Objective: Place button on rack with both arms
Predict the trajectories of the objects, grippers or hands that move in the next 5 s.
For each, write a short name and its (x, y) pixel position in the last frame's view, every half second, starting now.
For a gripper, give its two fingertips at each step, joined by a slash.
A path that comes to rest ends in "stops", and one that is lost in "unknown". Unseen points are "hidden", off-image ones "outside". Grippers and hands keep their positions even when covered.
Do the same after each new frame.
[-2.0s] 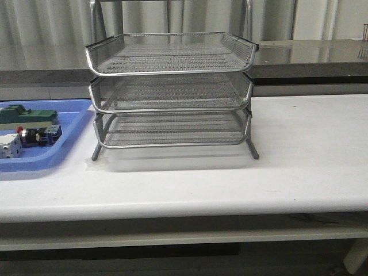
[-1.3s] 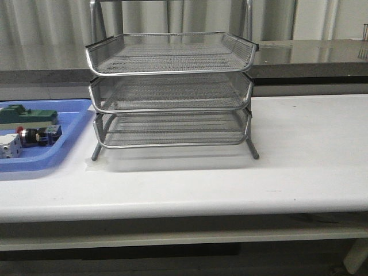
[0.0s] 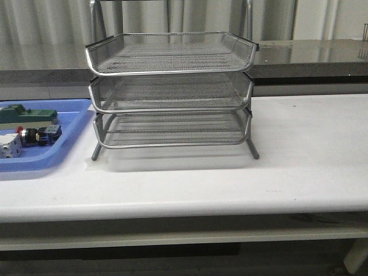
silver mesh tray: (171, 92) (171, 92) (171, 92) (171, 92) (171, 92) (171, 92) (171, 92) (171, 92) (171, 92) (170, 94) (169, 100)
robot's right gripper: outside outside (330, 91)/(365, 117) (275, 64)/(301, 93) (233, 84)/(251, 113) (227, 99)/(245, 127) (221, 87)/(238, 115) (212, 102)/(228, 128) (212, 102)/(219, 115) (212, 110)/(218, 122) (212, 129)/(217, 141)

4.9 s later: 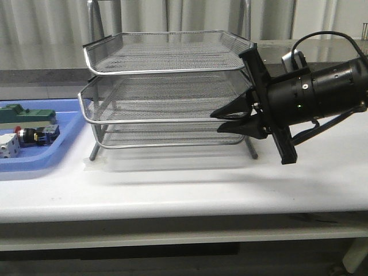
silver mesh tray: (169, 98) (167, 110) (166, 119) (166, 116) (166, 115) (166, 118) stops
robot's right gripper: (212, 124)/(217, 136) (219, 150)/(225, 162) (222, 168)/(228, 181) (213, 163)/(230, 198) (221, 125)/(240, 163) (267, 123)/(299, 161) outside outside outside outside outside

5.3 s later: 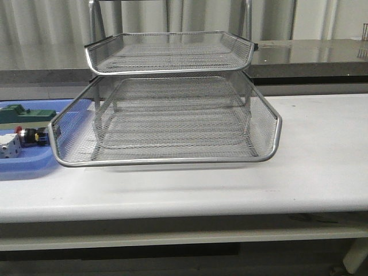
robot's left gripper: outside outside outside outside outside (14, 88)/(26, 109) (39, 104)/(48, 124) (41, 128)/(48, 148) (43, 134)/(46, 146) (30, 102)/(34, 113) outside/(2, 43)

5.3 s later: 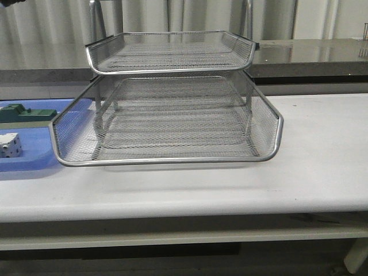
red push button switch: hidden hidden (171, 79) (174, 115) (152, 139) stops
robot's left gripper: outside outside/(149, 1) (186, 79)/(192, 87) (182, 89)/(188, 100) (177, 57)/(185, 67) outside outside outside outside outside outside

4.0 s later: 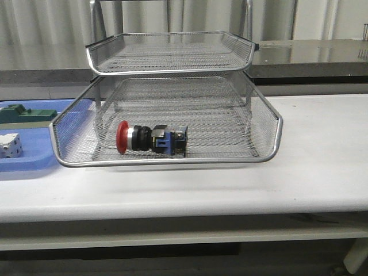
red push button switch: (152, 139) (152, 139) (152, 139) (152, 139) (152, 139) (152, 139) (152, 137) (154, 128) (157, 113) (161, 95) (162, 96)
silver mesh tray: (166, 118) (166, 118) (166, 118) (166, 118) (166, 118) (166, 118) (166, 117) (168, 112) (169, 103) (170, 91) (170, 91)
robot's right gripper: outside outside outside outside (328, 138)/(328, 138) (258, 188)/(258, 188) (232, 196)/(232, 196) (222, 168)/(222, 168) (192, 146)/(192, 146) (187, 115)/(187, 115) (183, 123)/(183, 123)

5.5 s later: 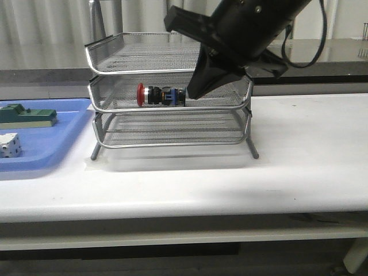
robot's right gripper: (192, 92)/(192, 92) (298, 55)/(298, 55) outside outside outside outside outside outside stops

